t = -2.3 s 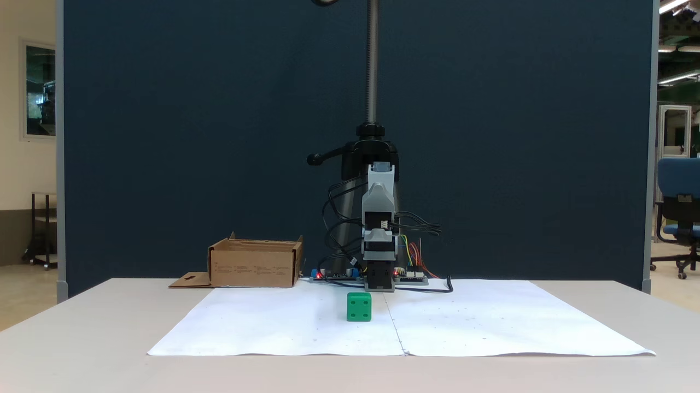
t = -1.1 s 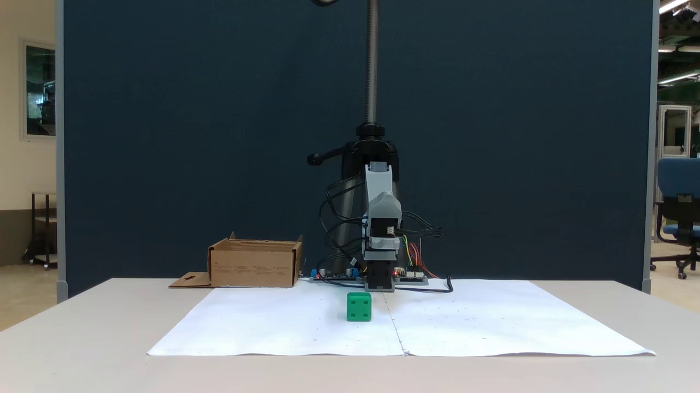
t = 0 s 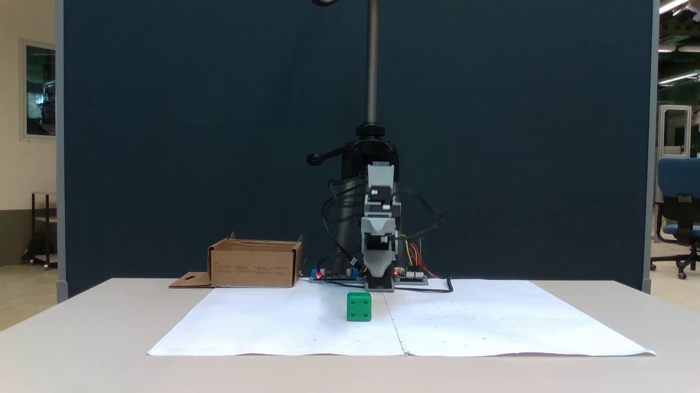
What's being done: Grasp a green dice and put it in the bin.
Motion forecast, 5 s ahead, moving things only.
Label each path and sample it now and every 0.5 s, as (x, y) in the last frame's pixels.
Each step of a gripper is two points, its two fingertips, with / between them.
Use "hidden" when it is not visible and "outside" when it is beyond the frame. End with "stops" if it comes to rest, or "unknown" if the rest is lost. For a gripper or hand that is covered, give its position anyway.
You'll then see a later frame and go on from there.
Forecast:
gripper: (384, 218)/(383, 250) (384, 239)/(383, 257) (381, 264)/(377, 270) (376, 285)/(373, 286) (376, 301)/(373, 298) (374, 310)/(372, 305) (367, 318)/(367, 311) (364, 324)/(364, 316) (358, 326)/(360, 320) stops

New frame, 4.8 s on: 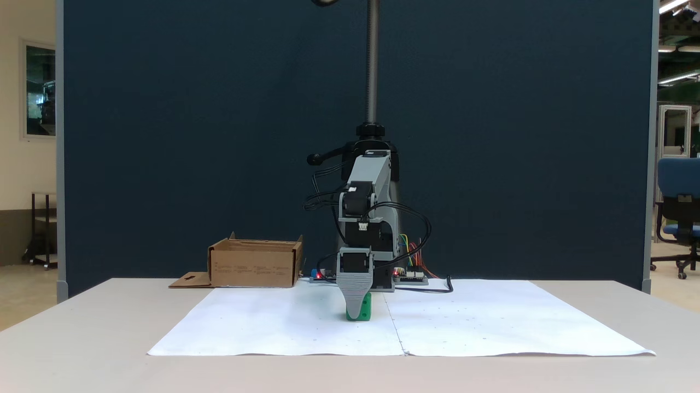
green dice: (358, 306) (336, 282) (264, 210) (235, 206) (246, 226) (252, 237) hidden hidden hidden hidden hidden
gripper: (356, 326)/(357, 322) (336, 306)/(340, 307) (220, 197)/(234, 209) (214, 192)/(225, 202) (227, 219)/(238, 226) (229, 231)/(241, 237) (223, 230)/(247, 239) (201, 185)/(221, 206) (249, 112)/(263, 146) (361, 210)/(368, 240) (389, 263)/(386, 289)

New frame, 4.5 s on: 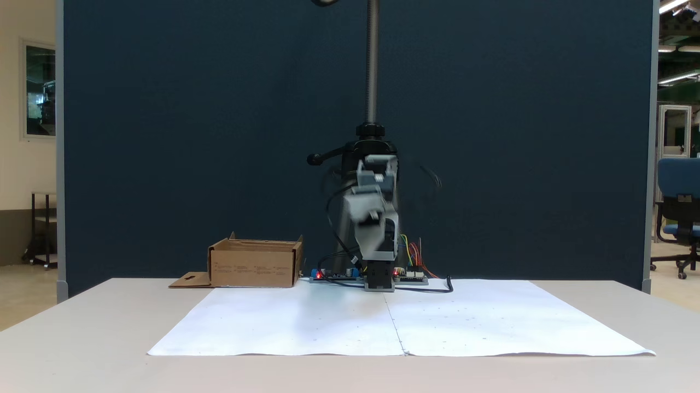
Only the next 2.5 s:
gripper: (361, 210)/(368, 240) (389, 263)/(386, 289) (394, 245)/(391, 277) (394, 213)/(392, 249) (391, 191)/(389, 227) (390, 191)/(389, 227)

